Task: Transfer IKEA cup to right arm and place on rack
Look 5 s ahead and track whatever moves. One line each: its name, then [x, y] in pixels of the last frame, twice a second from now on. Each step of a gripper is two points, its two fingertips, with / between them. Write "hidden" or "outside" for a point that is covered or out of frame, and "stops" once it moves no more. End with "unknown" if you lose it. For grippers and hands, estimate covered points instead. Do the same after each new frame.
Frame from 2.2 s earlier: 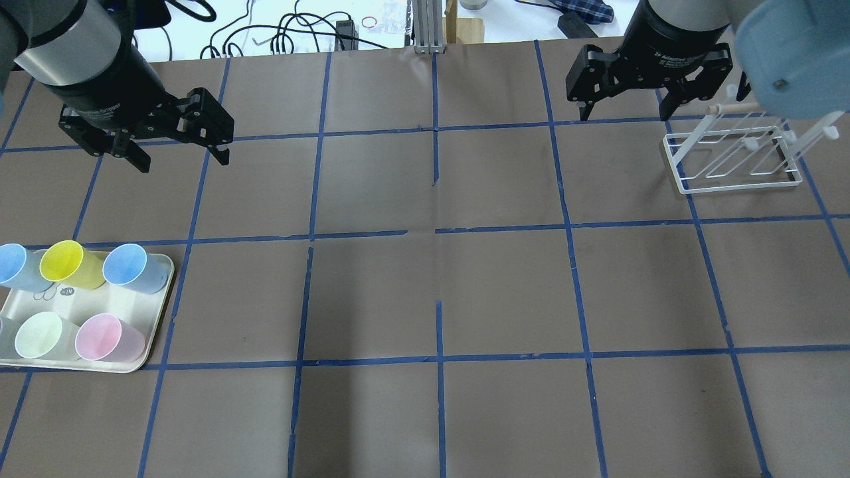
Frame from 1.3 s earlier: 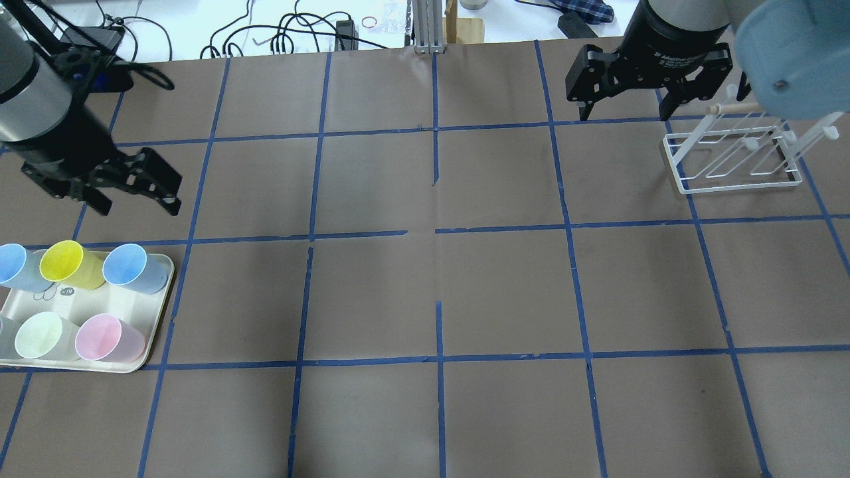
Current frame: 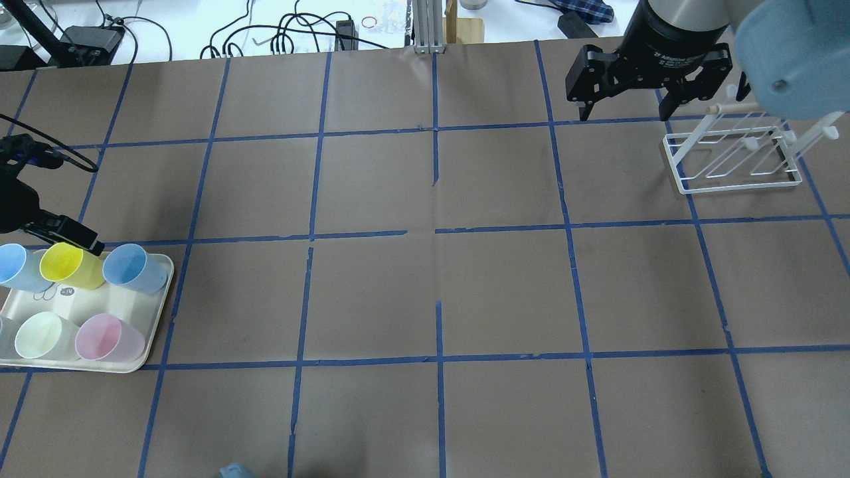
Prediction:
light blue cup: [135, 268] [135, 268] [135, 268] [135, 268] [136, 269] [129, 263] [149, 246] [219, 226] [306, 193] [389, 158] [436, 139]
robot's left gripper: [55, 238]/[98, 249] [79, 247]/[118, 258] [88, 255]/[124, 261] [95, 261]/[127, 264] [108, 266]/[125, 267] [112, 263]/[113, 263] [109, 242]/[110, 243] [200, 227]/[201, 226] [286, 207]/[287, 206] [380, 169]/[380, 168] [448, 124]/[448, 123]
robot's right gripper: [585, 113]/[658, 114] [585, 113]/[658, 114] [585, 113]/[659, 114] [585, 114]/[658, 114] [585, 114]/[658, 115] [585, 114]/[658, 114] [587, 114]/[660, 115] [589, 112]/[663, 112] [611, 110]/[686, 115] [650, 94]/[725, 111] [663, 87]/[727, 123]

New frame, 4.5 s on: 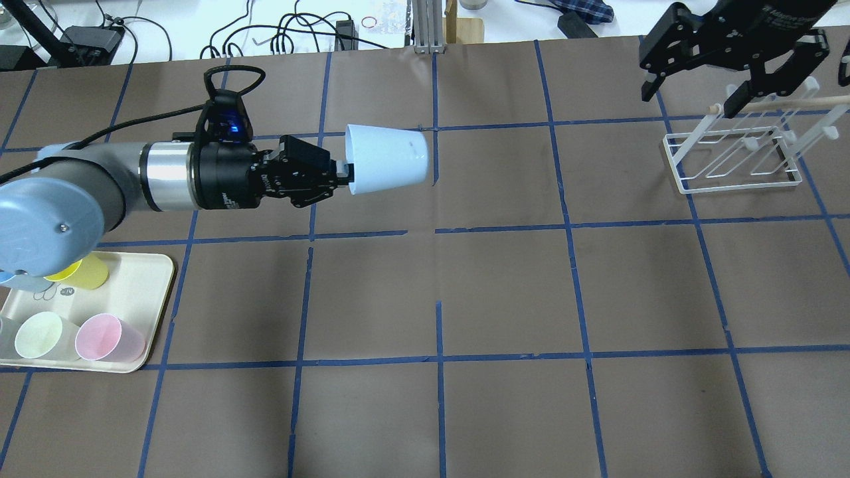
light blue cup: [386, 159] [433, 140] [480, 121] [511, 117] [523, 127] stops
robot's left gripper: [376, 172]/[376, 171] [445, 126]/[445, 125] [479, 127]/[479, 126] [500, 144]/[500, 143] [509, 151]/[509, 150] stops
robot's right gripper: [648, 95]/[724, 111] [663, 87]/[729, 121] [650, 73]/[693, 137] [633, 47]/[662, 127] [625, 50]/[651, 133] [608, 66]/[635, 152] [565, 76]/[592, 161] [540, 74]/[567, 159] [538, 73]/[564, 156] [536, 77]/[561, 154] [535, 83]/[556, 149]

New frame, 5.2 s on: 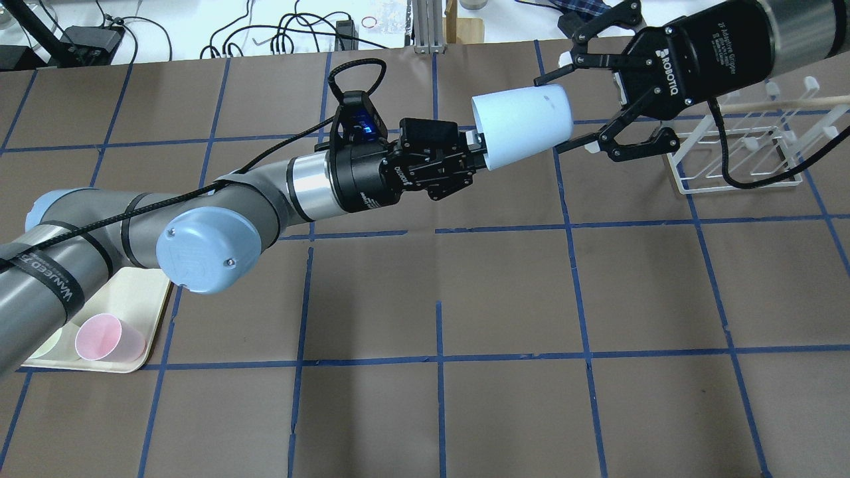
light blue cup: [522, 125] [524, 120] [532, 112] [589, 151] [659, 174] [732, 164] [748, 149] [765, 134] [770, 127] [761, 131] [750, 139]
robot's left gripper: [510, 148]/[509, 143] [506, 158]/[501, 129] [472, 144]/[461, 104] [402, 158]/[400, 119] [355, 199]/[372, 171] [273, 208]/[311, 202] [173, 160]/[230, 167] [141, 153]/[212, 154] [157, 156]/[231, 153] [165, 148]/[238, 144] [167, 148]/[239, 143]
robot's right gripper: [534, 87]/[553, 146] [536, 82]/[555, 141] [543, 73]/[561, 129] [576, 118]/[605, 160] [656, 153]/[700, 173] [724, 138]/[774, 141] [768, 114]/[818, 115] [771, 111]/[819, 112] [759, 110]/[805, 110] [752, 113]/[796, 114] [739, 124]/[781, 124]

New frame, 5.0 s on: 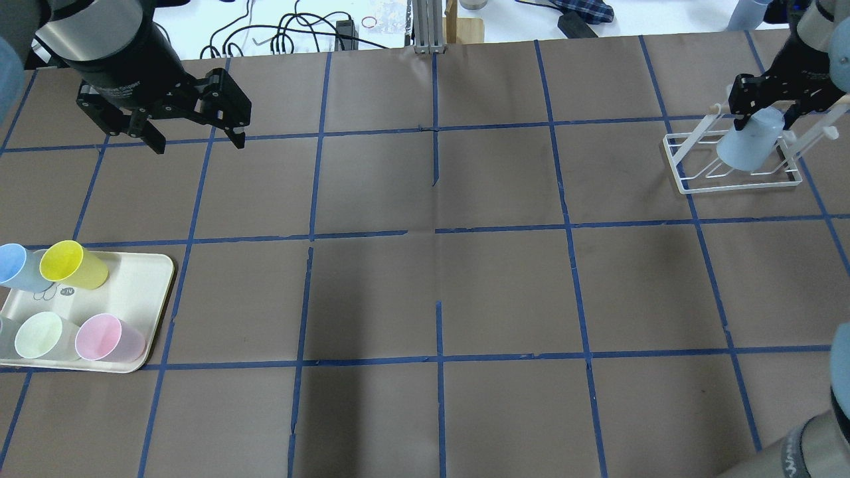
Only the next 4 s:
light blue cup: [749, 139] [736, 157] stops
robot's right gripper: [739, 125]/[780, 125] [732, 123]/[791, 122] [755, 117]/[823, 116] [782, 133]/outside [711, 125]/[787, 123] [596, 141]/[671, 135] [583, 146]/[658, 140] stops

